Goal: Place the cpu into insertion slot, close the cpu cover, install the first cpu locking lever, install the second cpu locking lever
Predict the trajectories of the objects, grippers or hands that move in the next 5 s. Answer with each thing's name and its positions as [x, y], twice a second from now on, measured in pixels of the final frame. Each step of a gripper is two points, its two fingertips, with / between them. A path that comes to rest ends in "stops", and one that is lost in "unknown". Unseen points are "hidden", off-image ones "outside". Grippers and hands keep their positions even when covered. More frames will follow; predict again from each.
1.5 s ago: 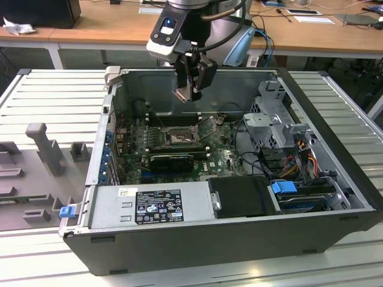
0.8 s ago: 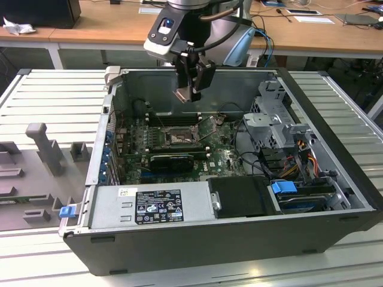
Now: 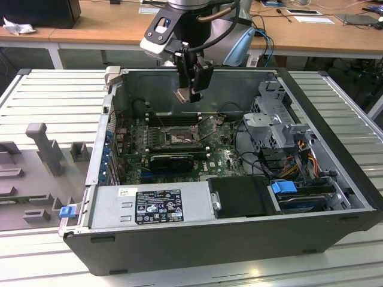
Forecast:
square silver CPU: [188, 94] [188, 95] [188, 95] [188, 95] [189, 96] [189, 96] [189, 98] [189, 100] [189, 101] stops
gripper: [194, 102]/[185, 90] [194, 102]/[186, 90] [193, 102]/[186, 90] [193, 103]/[187, 90] [193, 103]/[187, 91] [193, 103]/[187, 91] [192, 104]/[188, 91] [192, 105]/[189, 92] [191, 108]/[189, 96] [191, 110]/[188, 98] [191, 112]/[188, 99]

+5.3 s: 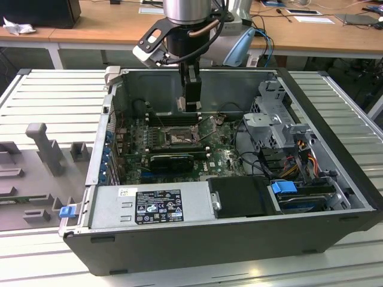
square silver CPU: [189, 104] [189, 105] [189, 105] [189, 106] [189, 107] [189, 108] [189, 109] [189, 110] [188, 112] [188, 114] [188, 115]
gripper: [191, 112]/[188, 99] [191, 112]/[188, 100] [191, 113]/[188, 100] [191, 113]/[188, 101] [190, 115]/[188, 102] [190, 116]/[188, 103] [190, 117]/[188, 104] [190, 118]/[188, 105] [190, 119]/[188, 106] [190, 121]/[188, 108] [190, 123]/[187, 110]

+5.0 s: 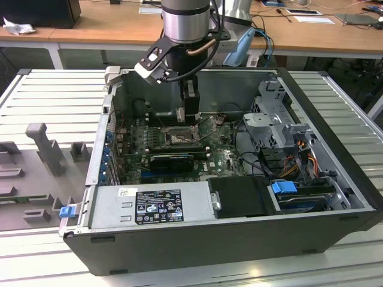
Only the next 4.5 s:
square silver CPU: [188, 115] [188, 117] [187, 119] [187, 121] [186, 124] [185, 127] [183, 129] [182, 132] stops
gripper: [190, 123]/[187, 110] [189, 124]/[187, 111] [189, 128]/[187, 115] [188, 130]/[187, 117] [187, 131]/[186, 119] [186, 135]/[185, 122] [184, 137]/[183, 125] [183, 138]/[182, 126] stops

